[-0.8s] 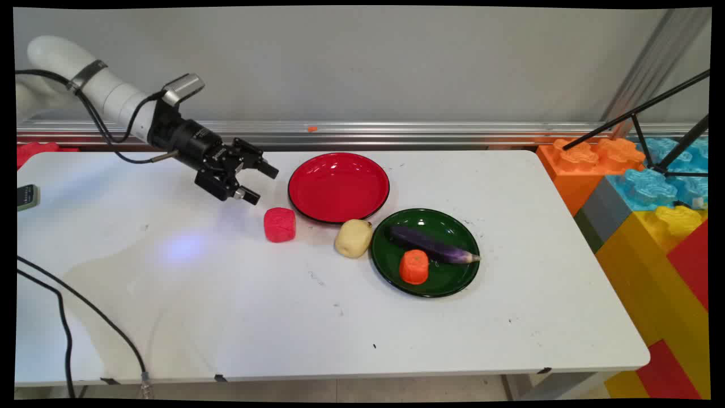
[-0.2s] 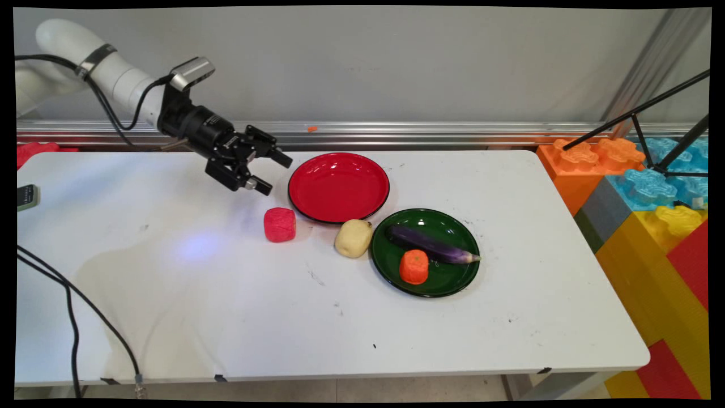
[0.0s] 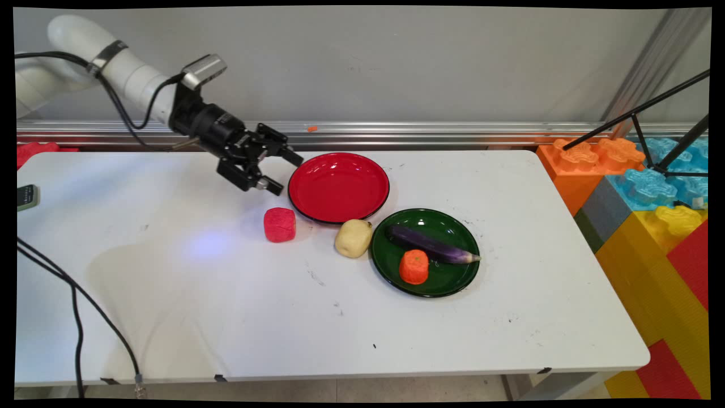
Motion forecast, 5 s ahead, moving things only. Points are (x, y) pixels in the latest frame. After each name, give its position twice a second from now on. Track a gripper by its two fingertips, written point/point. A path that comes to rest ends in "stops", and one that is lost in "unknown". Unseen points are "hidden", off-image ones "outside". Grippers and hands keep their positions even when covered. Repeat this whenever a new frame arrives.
black robot gripper: (281, 189)/(301, 162) (314, 192)/(332, 163) (351, 196)/(364, 168) (361, 207)/(376, 181) (371, 217)/(388, 194) (381, 228)/(400, 207) (394, 235)/(413, 212) (400, 238)/(418, 216) stops

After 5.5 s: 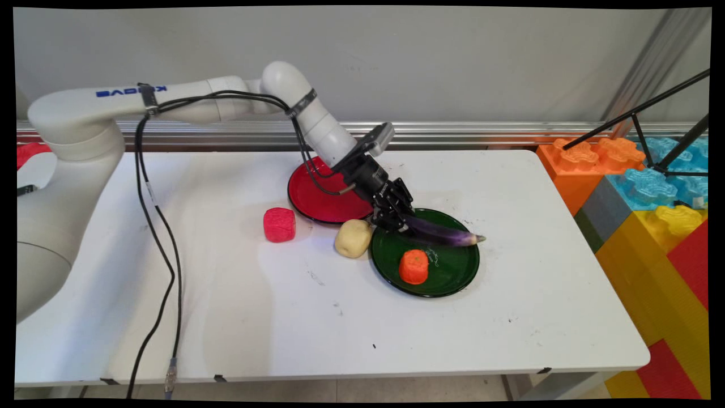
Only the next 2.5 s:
purple eggplant: (436, 232) (419, 231) (397, 231) (363, 237) (333, 247) (323, 255)
black robot gripper: (404, 230)/(412, 219) (383, 228)/(392, 215) (360, 228)/(369, 214) (328, 233)/(337, 218) (300, 242)/(310, 226) (291, 249)/(301, 231)

